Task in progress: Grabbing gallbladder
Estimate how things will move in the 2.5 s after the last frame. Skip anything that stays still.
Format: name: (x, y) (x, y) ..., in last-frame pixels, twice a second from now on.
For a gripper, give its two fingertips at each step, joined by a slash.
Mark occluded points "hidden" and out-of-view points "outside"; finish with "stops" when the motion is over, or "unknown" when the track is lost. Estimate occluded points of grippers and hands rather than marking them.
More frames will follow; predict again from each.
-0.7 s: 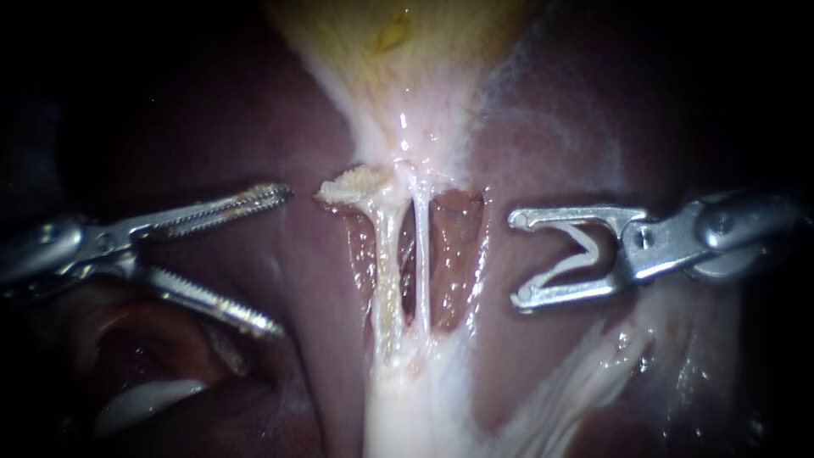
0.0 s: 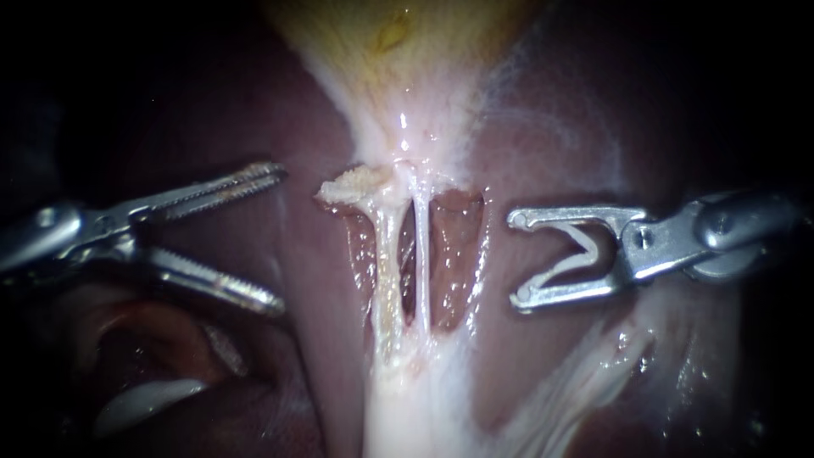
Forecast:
left gripper: (282, 172)/(281, 309) (312, 154)/(312, 270) (338, 155)/(347, 241) (368, 182)/(371, 219) (372, 195)/(372, 209) (351, 196)/(351, 209)

